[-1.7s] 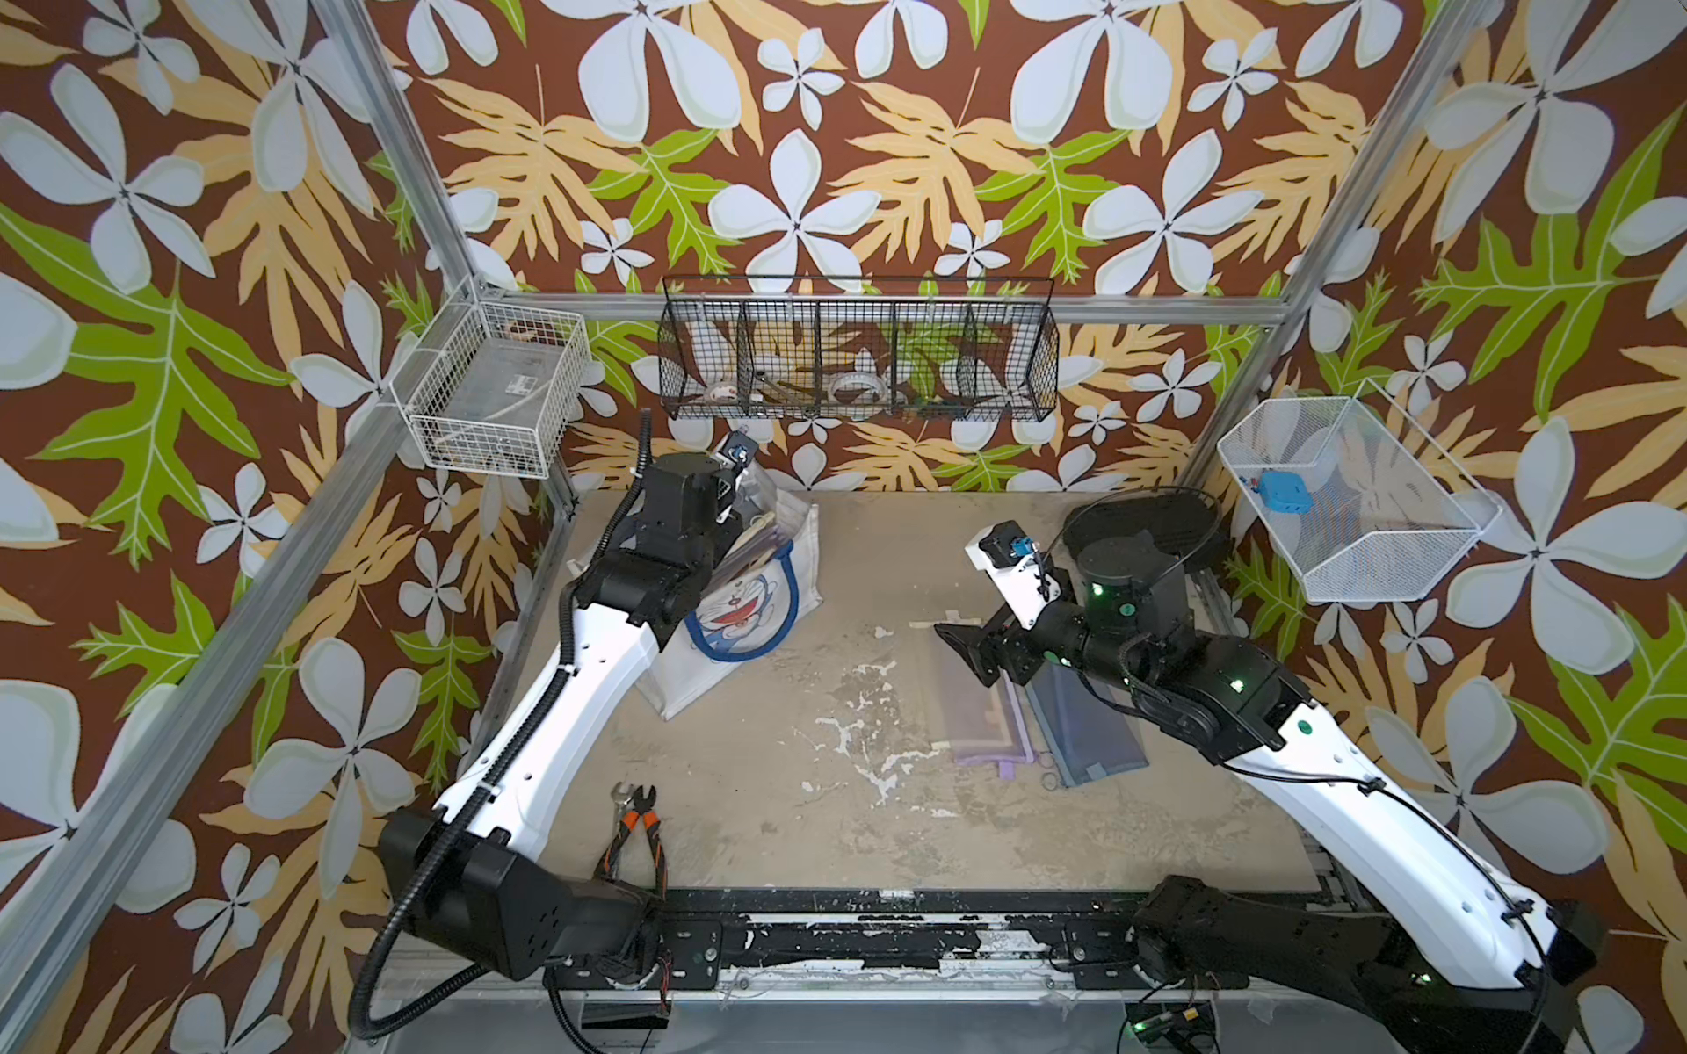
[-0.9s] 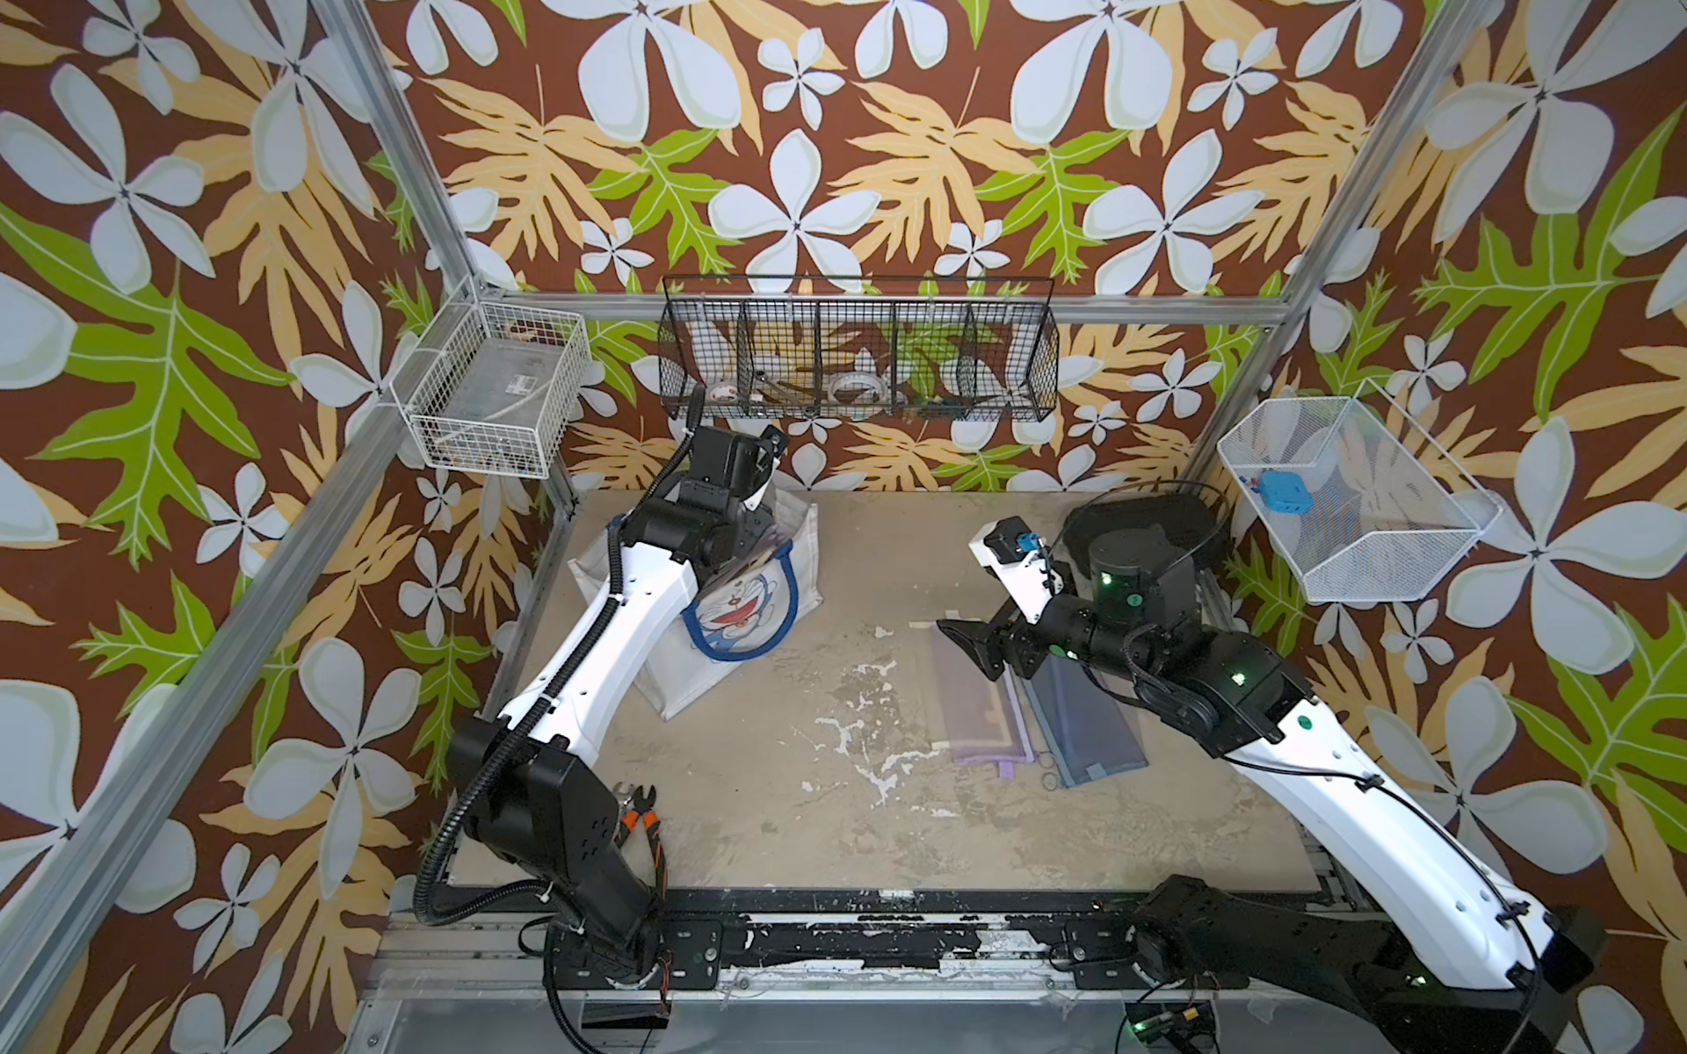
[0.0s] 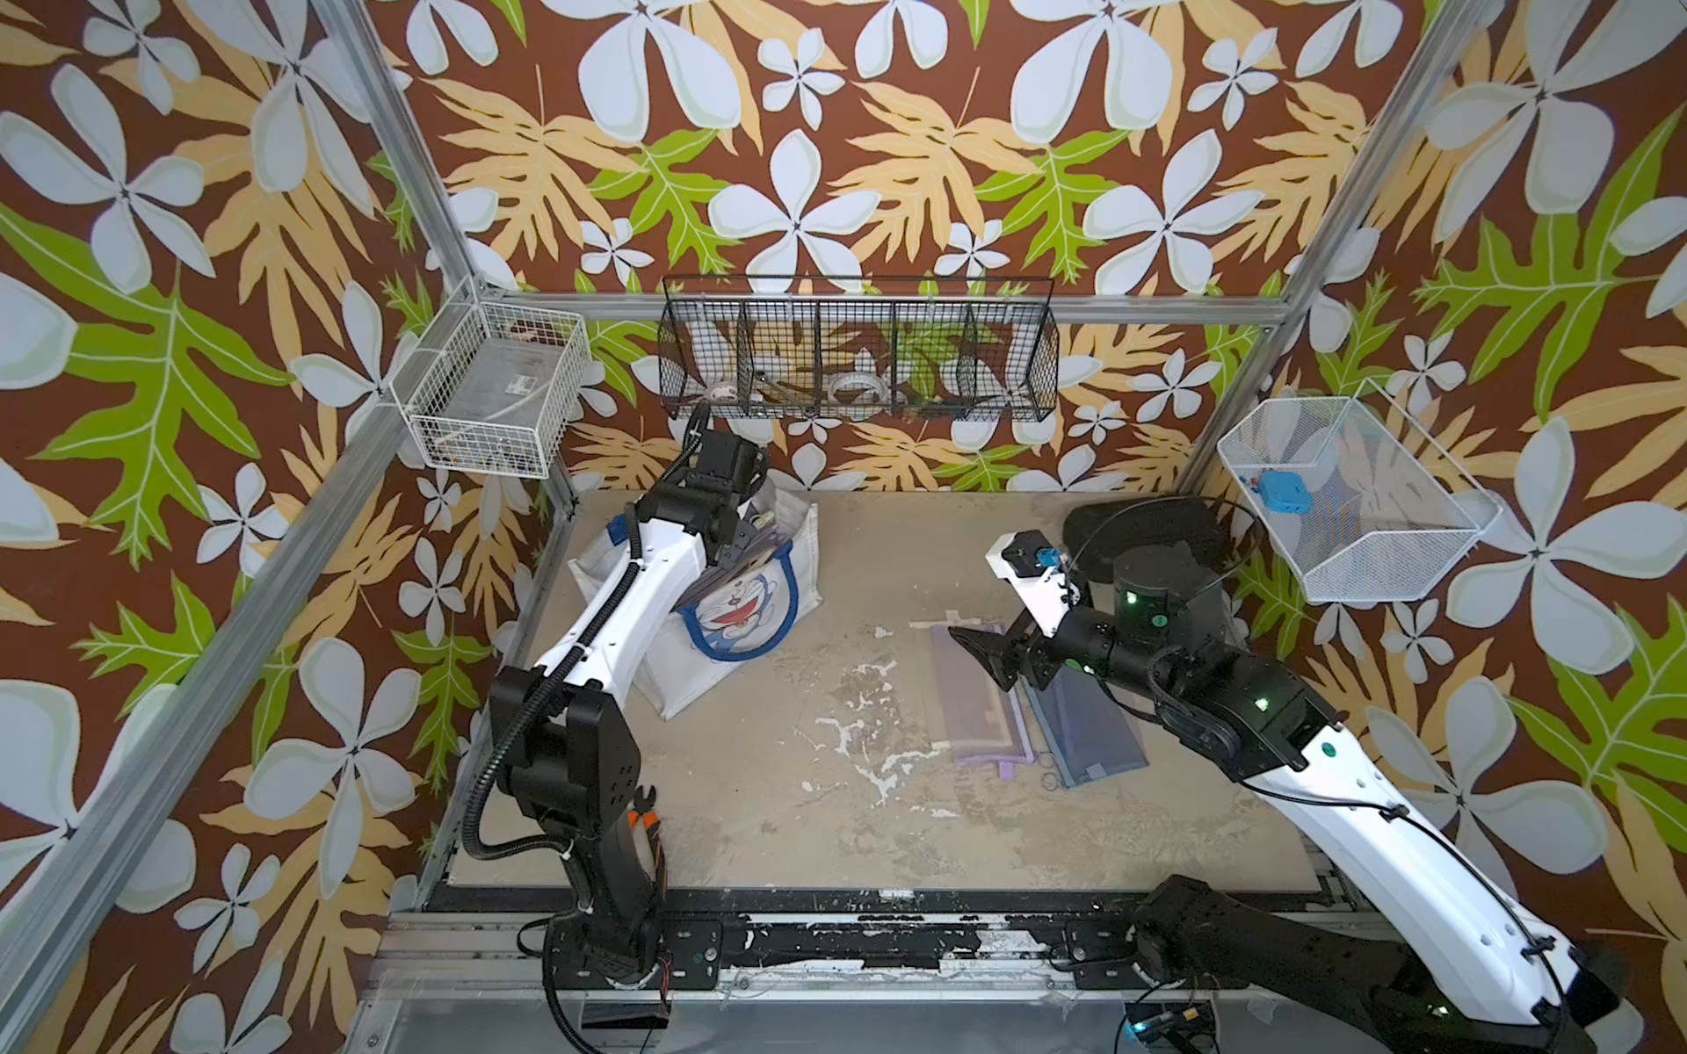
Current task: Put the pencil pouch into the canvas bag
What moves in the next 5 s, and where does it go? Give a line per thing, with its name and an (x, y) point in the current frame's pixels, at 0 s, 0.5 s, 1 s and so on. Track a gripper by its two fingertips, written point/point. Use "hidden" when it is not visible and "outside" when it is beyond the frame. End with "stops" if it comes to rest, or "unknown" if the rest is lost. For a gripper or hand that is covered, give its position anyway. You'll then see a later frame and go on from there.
robot's left gripper: (708, 530)/(710, 531) (723, 548)/(725, 549) (703, 513)/(731, 528) (734, 514)/(736, 516) (742, 526)/(743, 527) (710, 505)/(744, 521) (731, 600)/(797, 624) (776, 648)/(830, 676) (784, 657)/(835, 688) stops
robot's right gripper: (951, 630)/(997, 573) (954, 624)/(1002, 568) (952, 617)/(1001, 563) (964, 615)/(1013, 564) (956, 613)/(1005, 564) (950, 635)/(998, 589) (953, 680)/(1002, 649) (943, 700)/(990, 673) (934, 687)/(960, 675) (952, 695)/(954, 694) (944, 672)/(945, 670)

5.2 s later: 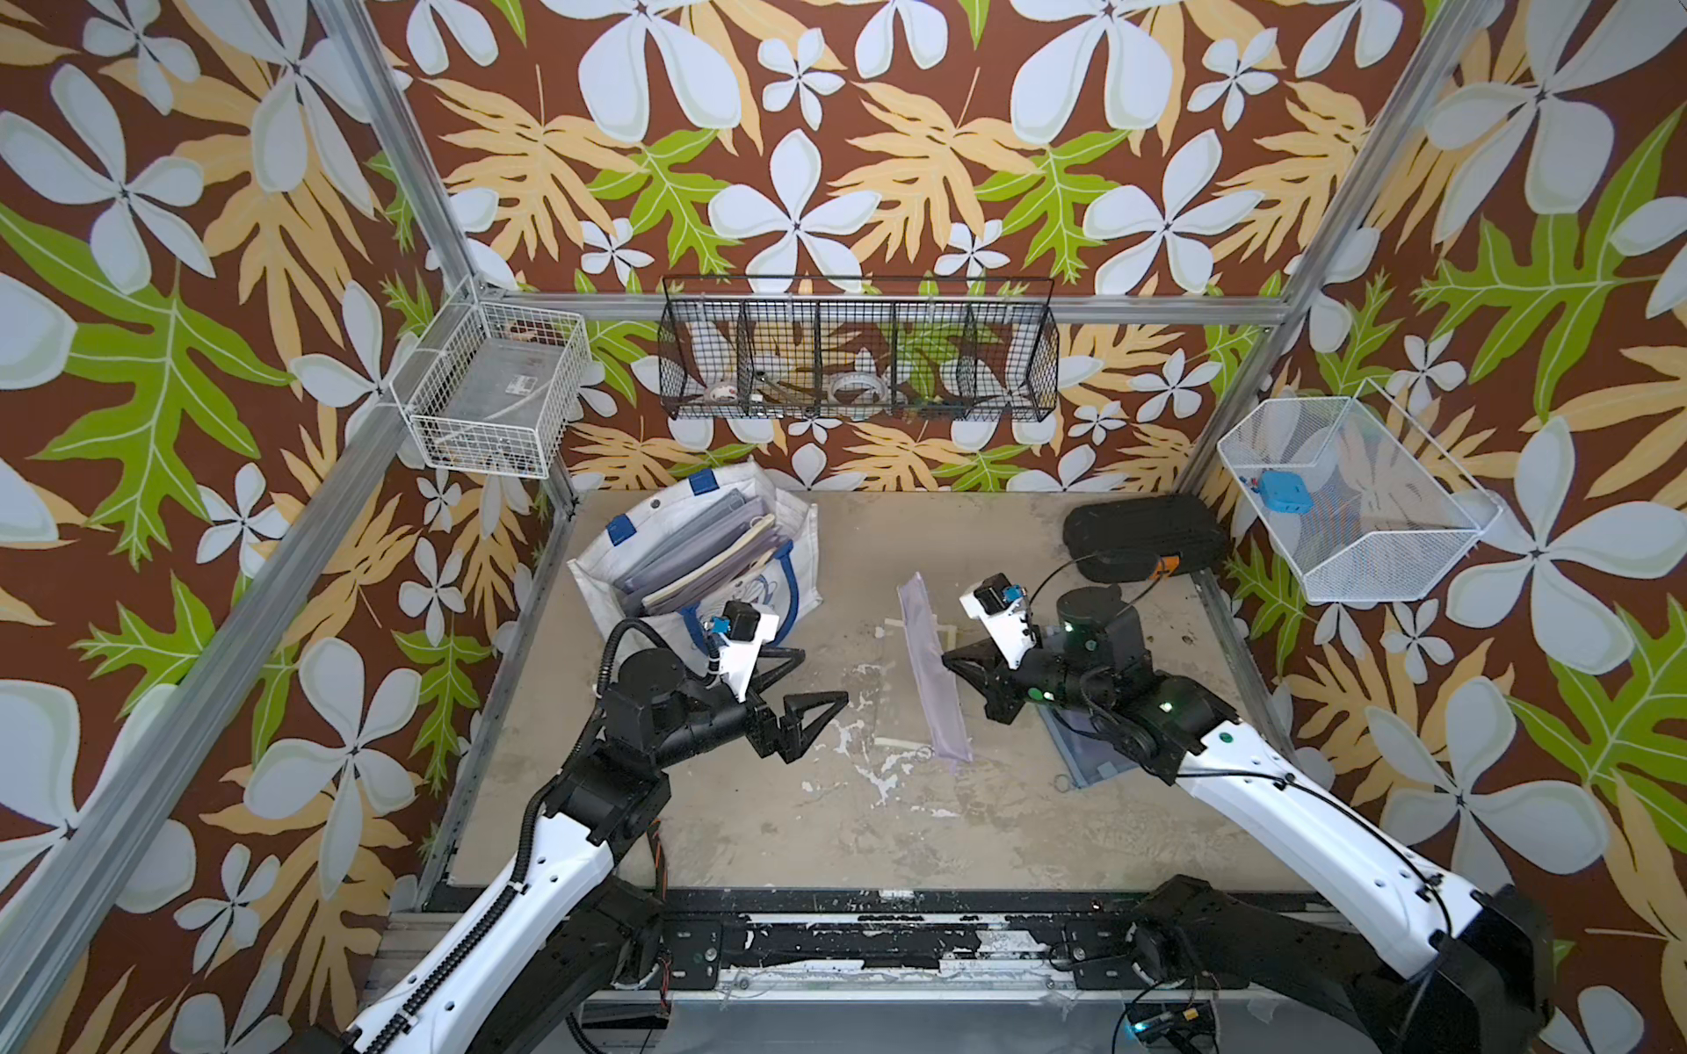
lilac mesh pouch: (933, 669) (915, 653) (899, 646) (889, 661) (882, 663) (862, 636) (817, 548) (764, 488) (732, 520) (719, 532) (711, 540)
robot's left gripper: (805, 655)/(845, 696) (823, 654)/(853, 698) (833, 658)/(852, 701) (845, 642)/(853, 690) (867, 636)/(867, 662) (847, 647)/(847, 650) (801, 564)/(804, 566) (727, 489)/(730, 491) (718, 502)/(720, 504) (711, 539)/(713, 541) (712, 542)/(714, 544)
robot's right gripper: (943, 661)/(945, 659) (940, 652)/(941, 648) (934, 650)/(934, 645) (929, 660)/(929, 655) (922, 663)/(922, 657) (924, 659)/(930, 616) (936, 623)/(986, 569) (937, 632)/(992, 580) (952, 623)/(1004, 570) stops

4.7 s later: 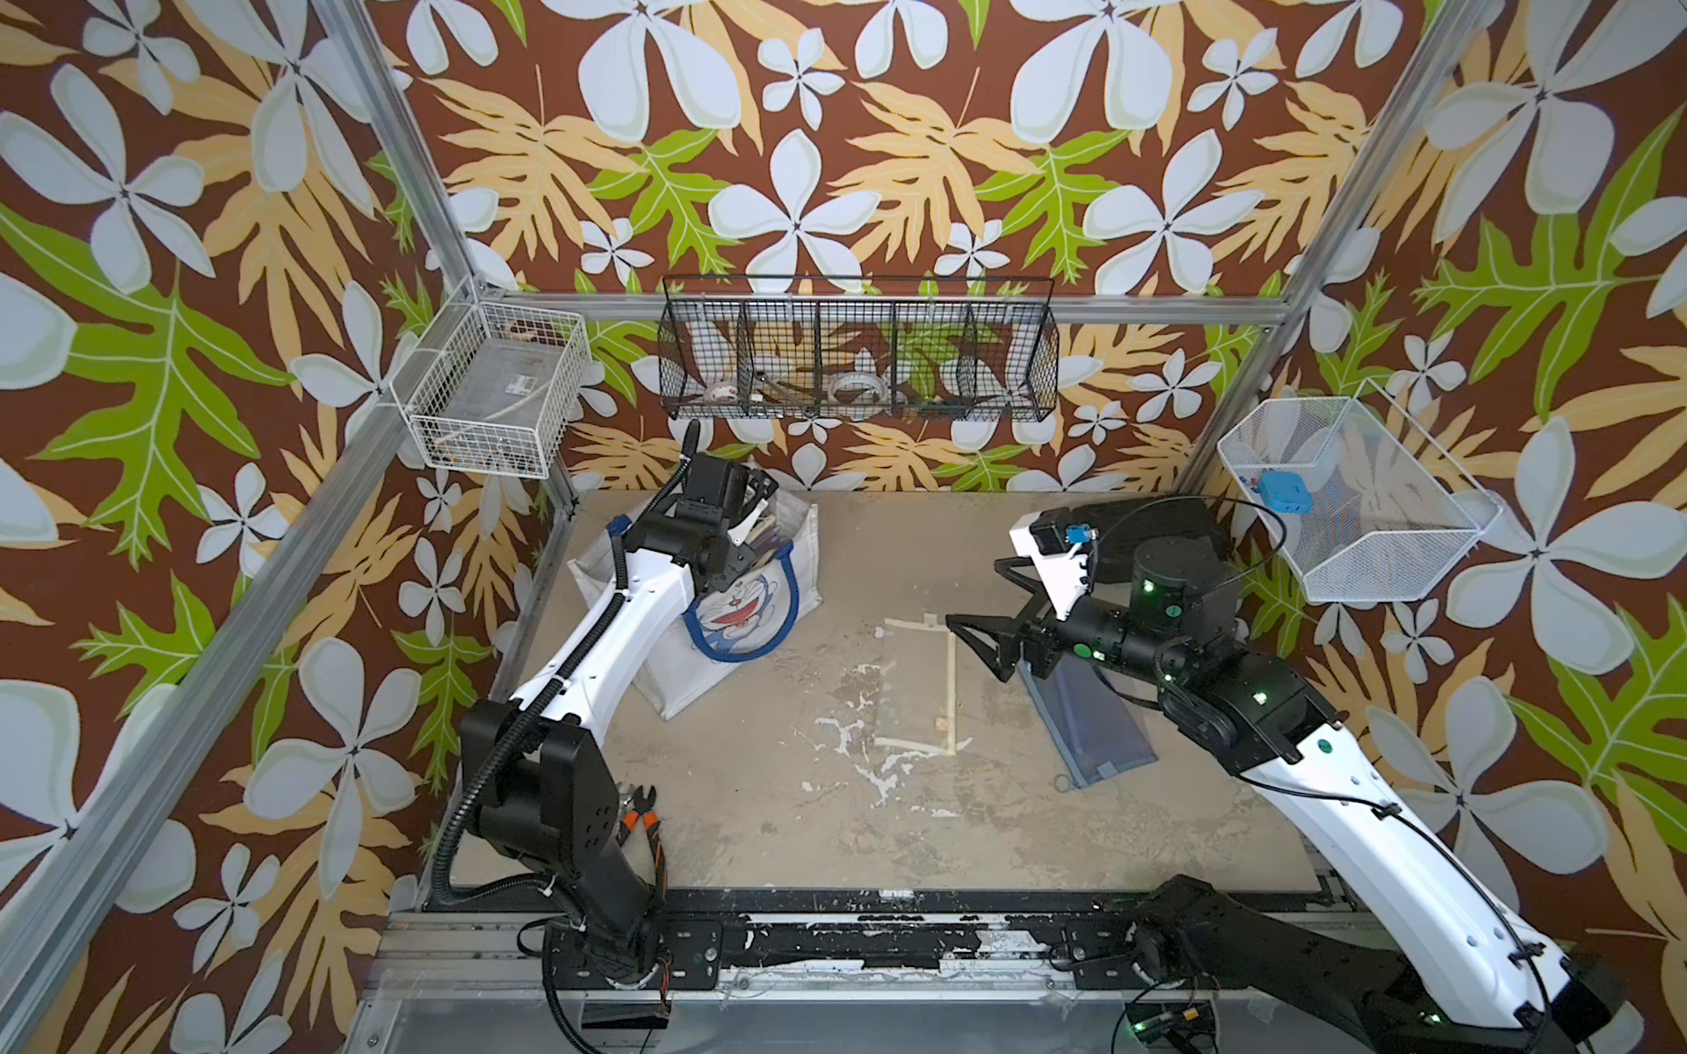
robot's left gripper: (712, 545)/(714, 547) (712, 550)/(714, 552) (714, 569)/(716, 571) (705, 530)/(735, 550) (728, 540)/(740, 547) (716, 514)/(743, 528) (793, 604)/(838, 623) (846, 699)/(886, 708) (859, 699)/(900, 703) (887, 693)/(910, 692) (908, 700)/(909, 700)
robot's right gripper: (947, 619)/(994, 567) (953, 622)/(997, 567) (955, 626)/(998, 569) (952, 616)/(996, 562) (958, 612)/(1003, 560) (958, 633)/(1006, 587) (944, 689)/(989, 661) (948, 709)/(986, 695) (937, 717)/(969, 706) (938, 715)/(955, 709) (941, 717)/(952, 713)

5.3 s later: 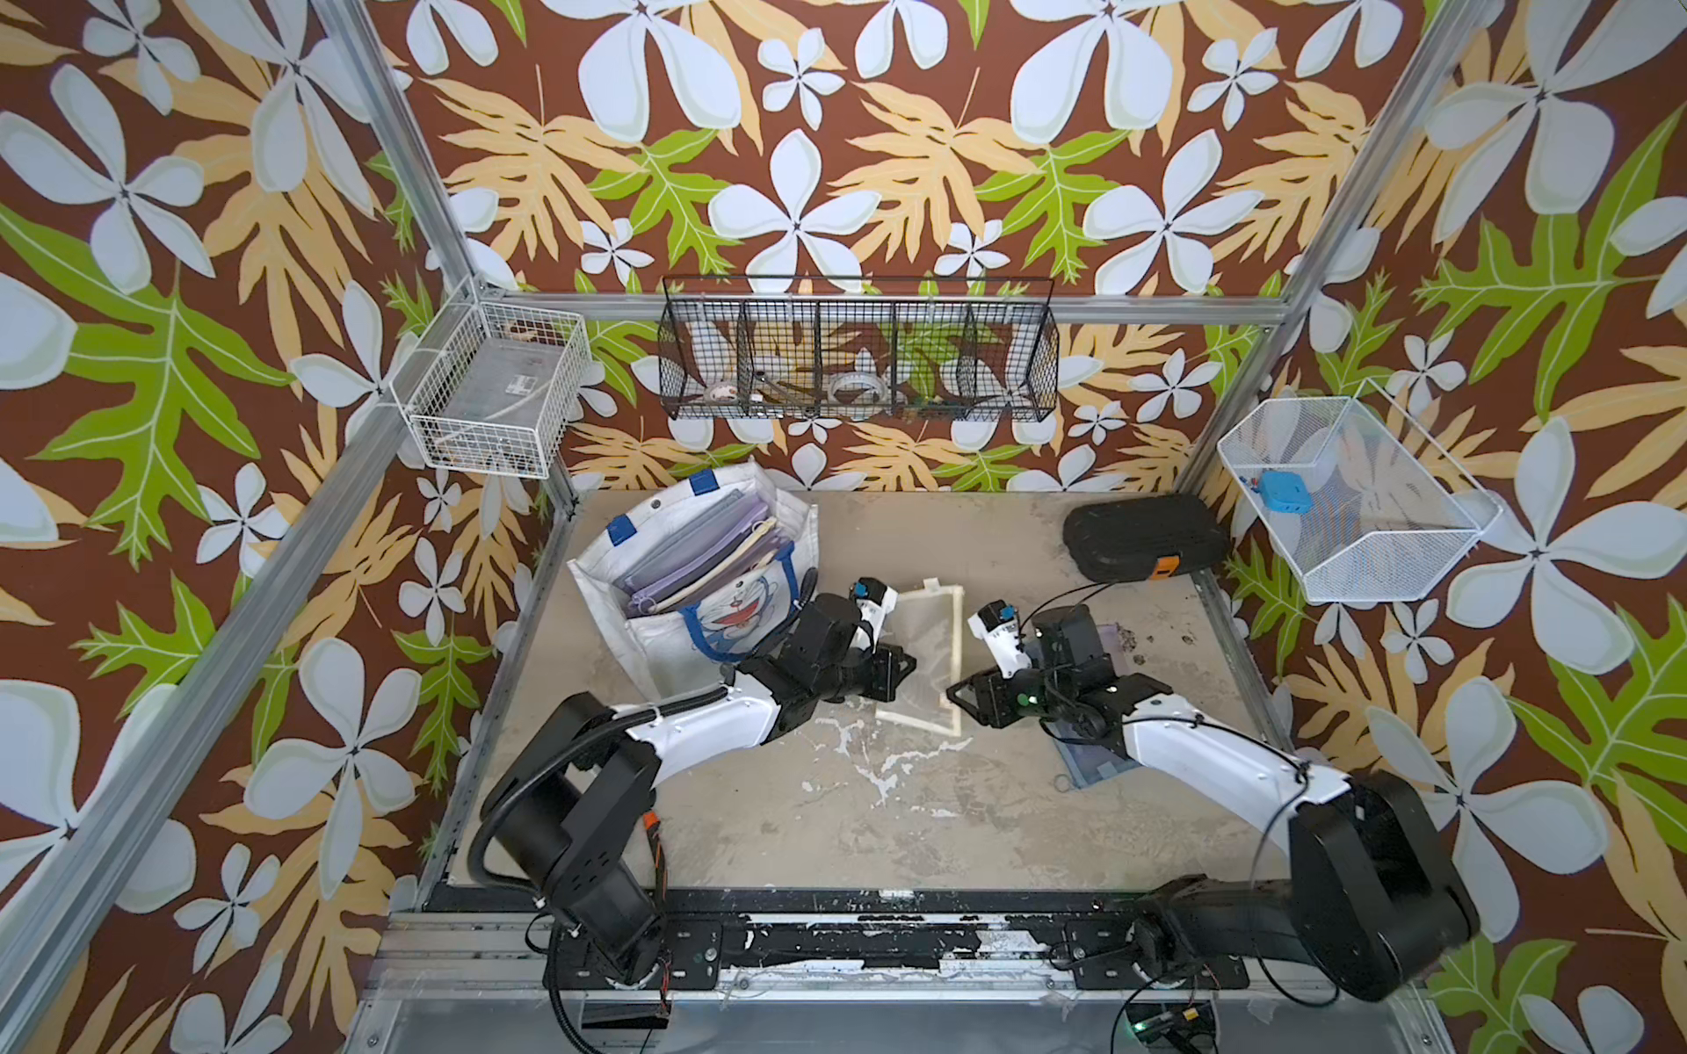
cream-edged mesh pouch: (917, 659) (814, 490) (762, 452) (734, 497) (723, 530) stops
robot's left gripper: (914, 665)/(916, 665) (832, 539)/(835, 540) (731, 481)/(733, 483) (709, 528)/(710, 530) (694, 563)/(696, 565) (703, 537)/(706, 541) (688, 493)/(728, 516) (652, 484)/(706, 504) (669, 513)/(708, 526) (705, 515)/(708, 517) (713, 535)/(714, 536)
robot's right gripper: (948, 695)/(968, 686) (970, 644)/(1015, 622) (974, 667)/(1017, 639) (985, 658)/(1029, 626) (985, 645)/(1028, 614) (983, 641)/(1026, 611) (987, 637)/(1030, 606) stops

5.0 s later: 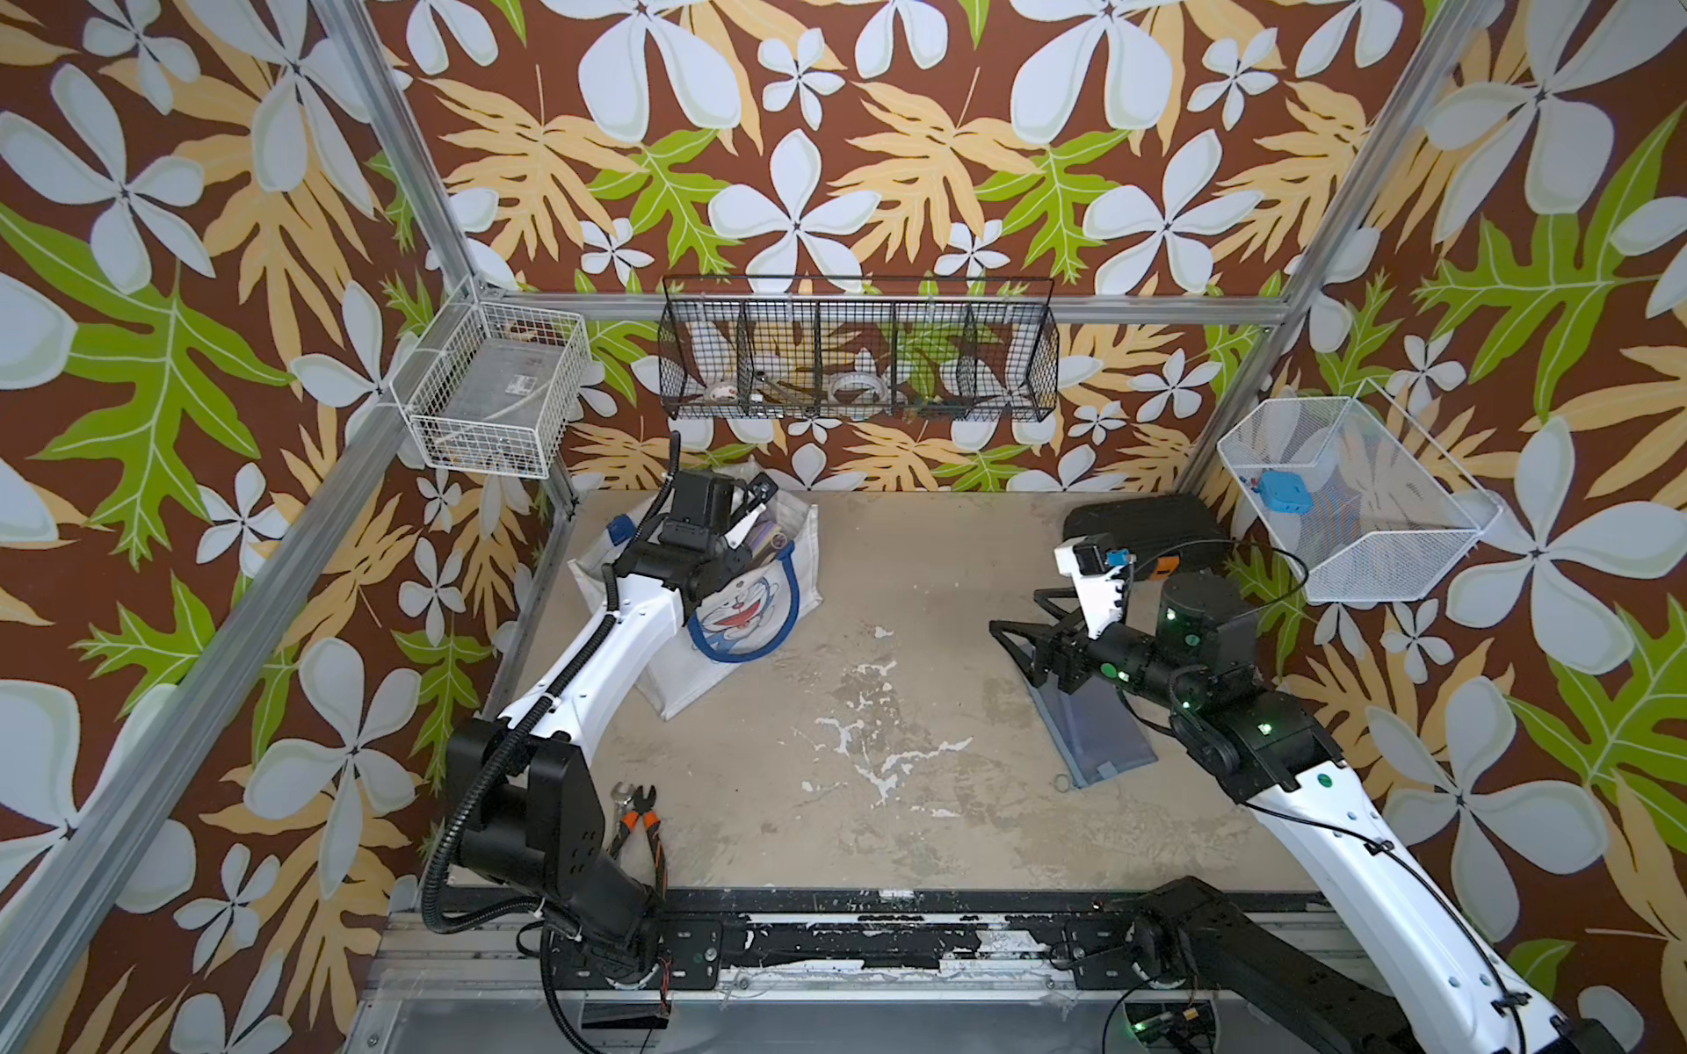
robot's left gripper: (713, 534)/(715, 536) (716, 507)/(717, 509) (724, 531)/(725, 532) (717, 497)/(719, 499) (719, 511)/(721, 513) (704, 511)/(706, 513) (719, 529)/(720, 531) (715, 526)/(717, 527) (710, 537)/(713, 539) (681, 505)/(719, 524) (797, 613)/(843, 636)
robot's right gripper: (992, 625)/(1034, 596) (990, 620)/(1033, 593) (991, 618)/(1033, 591) (992, 620)/(1034, 592) (993, 619)/(1034, 592) (994, 618)/(1034, 592) (994, 600)/(1033, 572) (993, 599)/(1028, 570) (1004, 600)/(1040, 571) (1001, 607)/(1044, 577) (1009, 635)/(1058, 622)

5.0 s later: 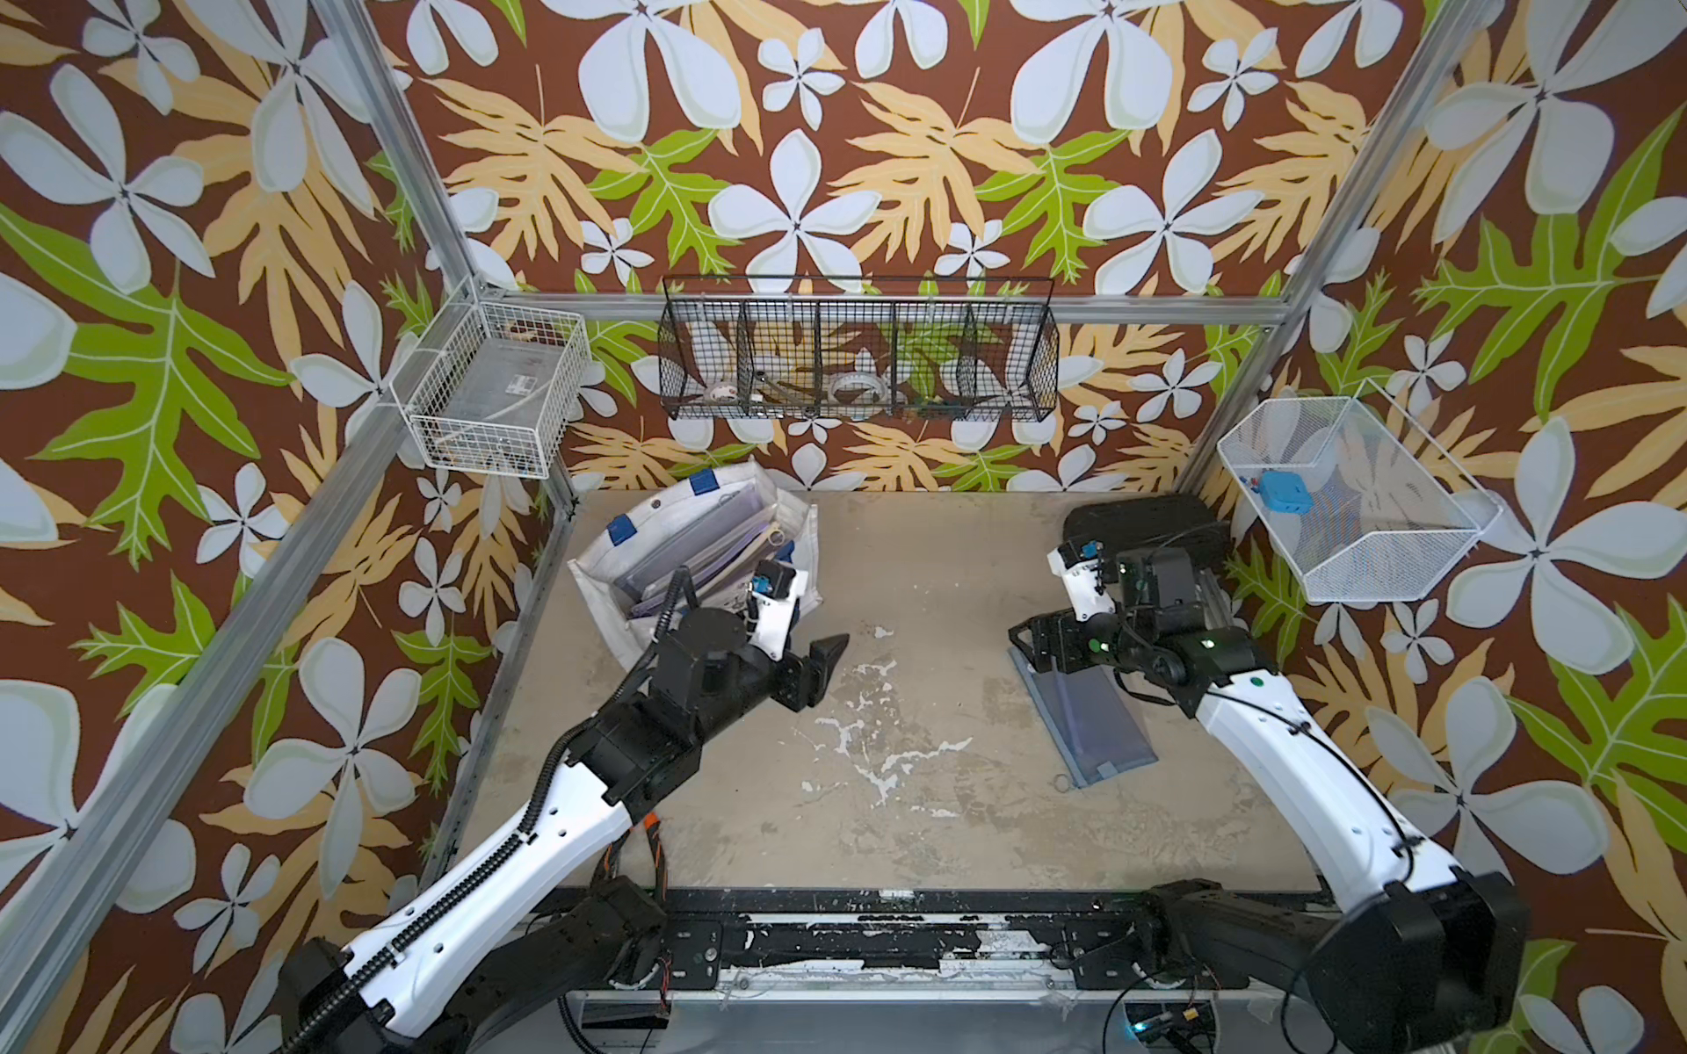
blue mesh pouch: (1083, 709) (1083, 709) (1083, 709) (1067, 713) (1059, 718) (1057, 719) (1047, 721) (1041, 727) (1041, 727) (1039, 728) (1025, 735)
pinkish-purple mesh pouch: (1099, 688) (1099, 688) (1099, 688) (1083, 690) (1074, 693) (1073, 693) (1060, 693) stops
robot's left gripper: (797, 613)/(843, 636) (841, 680)/(877, 709) (852, 694)/(887, 727) (852, 697)/(887, 728) (848, 697)/(885, 725) (843, 701)/(881, 729) (853, 708)/(886, 738) (853, 710)/(887, 739) (853, 707)/(887, 735) (915, 729)/(945, 741) (960, 726)/(985, 726)
robot's right gripper: (1009, 635)/(1058, 622) (1061, 649)/(1110, 650) (1059, 666)/(1105, 669) (1073, 669)/(1084, 670) (1043, 648)/(1046, 648) (1039, 677)/(1088, 674) (1053, 686)/(1061, 685) (1052, 684)/(1056, 683) (1025, 693)/(1076, 689) (1036, 698)/(1078, 698) (1026, 707)/(1048, 707)

